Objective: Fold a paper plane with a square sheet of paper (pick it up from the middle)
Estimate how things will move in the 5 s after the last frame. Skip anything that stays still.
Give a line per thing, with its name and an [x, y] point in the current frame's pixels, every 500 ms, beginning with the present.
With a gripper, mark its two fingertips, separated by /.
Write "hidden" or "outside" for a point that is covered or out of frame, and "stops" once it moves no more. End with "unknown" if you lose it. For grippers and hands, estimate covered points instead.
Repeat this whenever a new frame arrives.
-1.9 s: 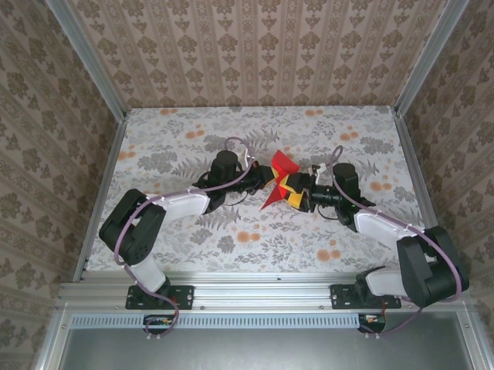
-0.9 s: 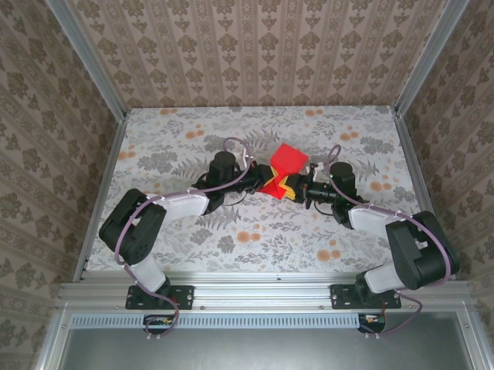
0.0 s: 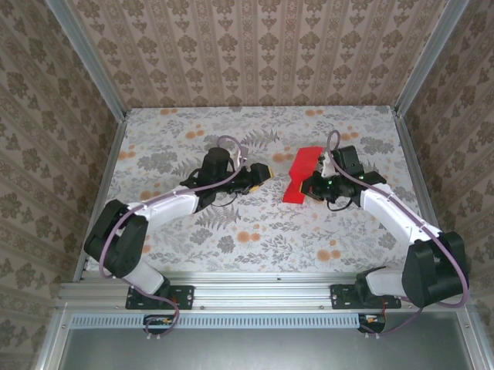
red paper sheet: [302, 175] [318, 188] [309, 195] [290, 199] [277, 205] stops
robot's left gripper: [262, 182]/[272, 175] [248, 184]/[261, 178] [232, 194]/[245, 188] [228, 201]/[241, 195] [227, 206]/[240, 199] [251, 202]/[262, 200] [270, 205]/[276, 205] [267, 216]/[271, 216] stops
robot's right gripper: [300, 190]/[300, 191] [322, 195]/[323, 195] [315, 204]/[317, 203] [285, 215]/[291, 211] [267, 216]/[277, 214] [292, 211]/[304, 212] [298, 214]/[309, 217] [295, 209]/[305, 213] [291, 211]/[300, 216] [287, 215]/[295, 220] [287, 214]/[292, 216]

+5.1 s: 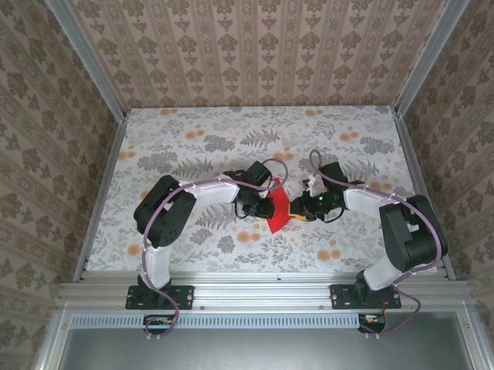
robot's left gripper: [266, 216]/[270, 216] [266, 216]/[270, 216] [267, 216]/[270, 216] [266, 214]/[270, 214] [263, 205]/[266, 205] stops
robot's right gripper: [287, 213]/[291, 215] [287, 213]/[288, 213] [279, 210]/[280, 210] [276, 210]/[276, 210] [275, 210]/[275, 210] [275, 209]/[275, 209] [272, 208]/[272, 208] stops

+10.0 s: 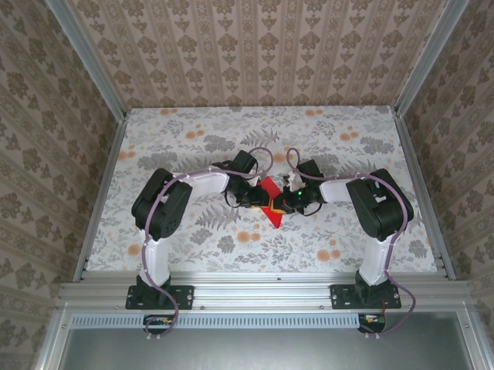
robot's right gripper: [271, 209]/[271, 209] [271, 209]/[271, 209] [270, 208]/[272, 209] [271, 199]/[274, 201] [274, 202]/[277, 203] stops

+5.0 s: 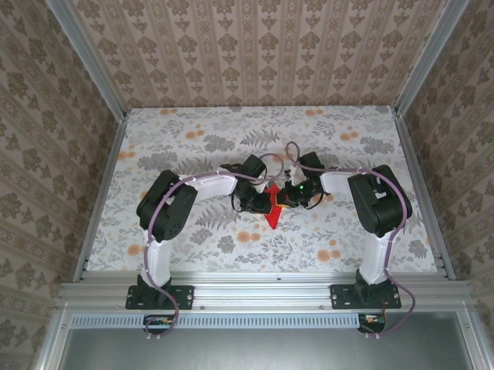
robot's right gripper: [276, 204]/[276, 204] [275, 202]/[278, 203] [275, 208]/[276, 208] [278, 206]/[278, 207] [284, 200]/[285, 201] [287, 198]/[288, 198] [278, 205]/[279, 206] [276, 211]/[277, 211] [278, 215]/[279, 215] [271, 218]/[271, 218] [273, 223]/[273, 223]

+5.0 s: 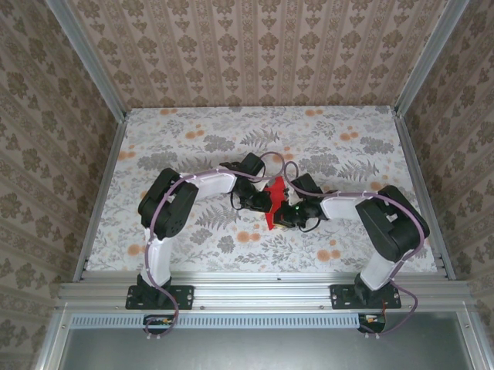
robot's right gripper: [273, 223]/[273, 223] [270, 220]/[271, 220] [265, 225]/[266, 226] [267, 230]/[267, 231] [272, 223]/[273, 223] [273, 213]/[274, 213] [283, 215]/[283, 215] [279, 197]/[279, 198] [285, 201]/[286, 201] [290, 199]/[295, 201] [285, 202]/[289, 204]

